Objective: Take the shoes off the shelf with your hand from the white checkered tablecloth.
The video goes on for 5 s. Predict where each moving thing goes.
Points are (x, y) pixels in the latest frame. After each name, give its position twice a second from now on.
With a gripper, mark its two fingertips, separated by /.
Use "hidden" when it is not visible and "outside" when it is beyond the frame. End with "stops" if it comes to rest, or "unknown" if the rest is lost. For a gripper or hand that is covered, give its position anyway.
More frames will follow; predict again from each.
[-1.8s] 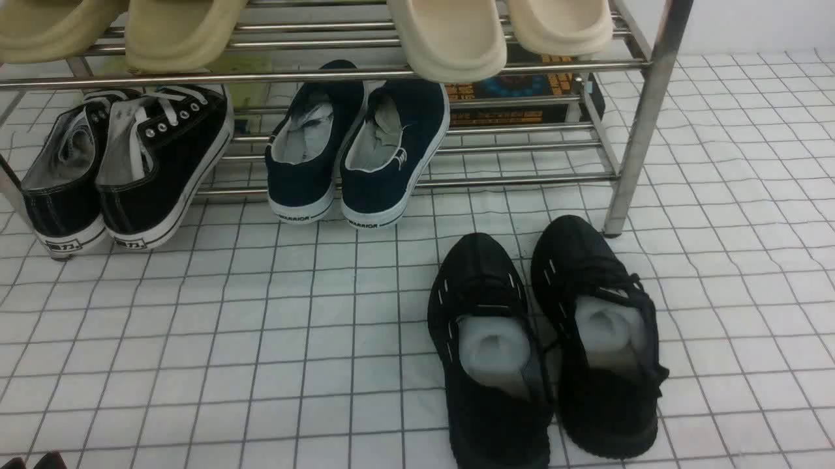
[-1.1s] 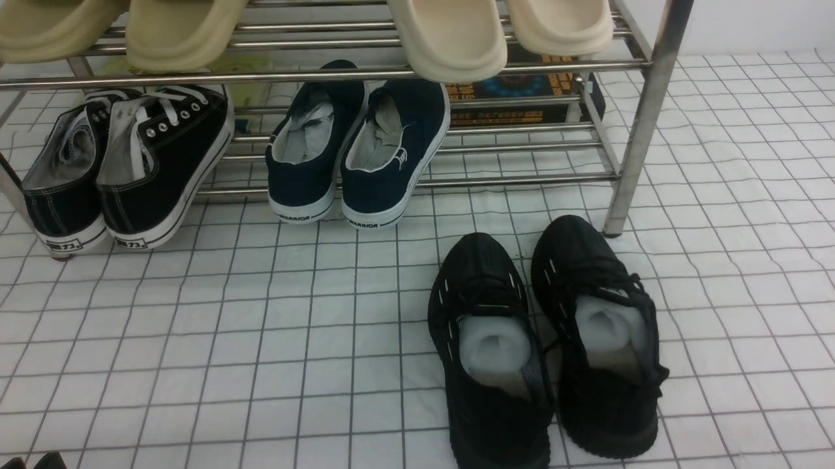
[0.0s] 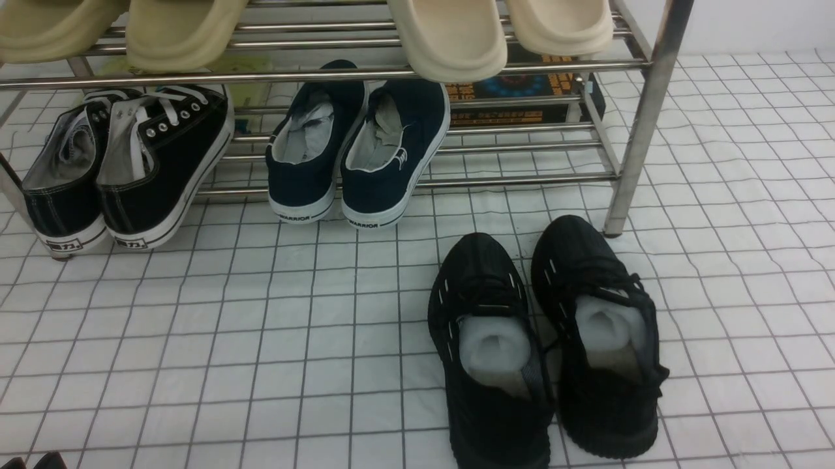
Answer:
black canvas sneaker with white laces: (73, 169) (73, 169) (73, 169) (73, 169) (73, 169) (73, 169) (73, 169) (52, 195) (49, 272) (63, 366) (65, 369)
robot's left gripper: outside (68, 447)/(73, 428) outside (88, 272)/(88, 272) outside (13, 200)/(38, 170) (25, 226)/(58, 188) (21, 237)/(26, 233) outside outside outside

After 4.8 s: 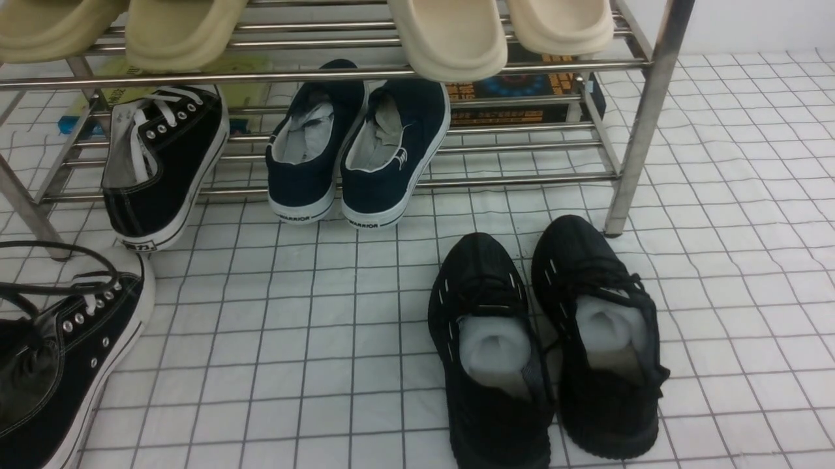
black canvas sneaker with white laces: (162, 164) (162, 164) (162, 164) (162, 164) (156, 171) (140, 187) (121, 239) (125, 338) (130, 338) (127, 336) (135, 341)
robot's left gripper: outside outside (56, 214)/(83, 181) (72, 205)/(105, 167) (85, 212)/(127, 184) (118, 227)/(121, 225) (46, 290)/(49, 289) (66, 415)/(69, 414) (65, 398)/(68, 396) (67, 415)/(70, 413) (88, 413)/(90, 411)

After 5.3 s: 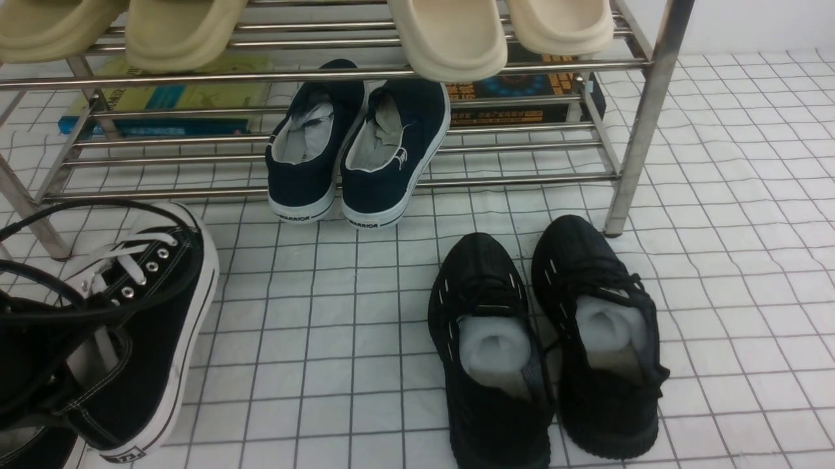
black canvas sneaker with white laces: (137, 334) (141, 339) (152, 339) (182, 339) (166, 360) (158, 373) stops
robot's left gripper: (83, 412)/(85, 411) (78, 414)/(81, 412) (80, 413)/(82, 411) (92, 406)/(95, 404) (80, 431)/(83, 430) (50, 401)/(87, 383) outside (55, 417)/(56, 417) (37, 441)/(41, 441) outside outside

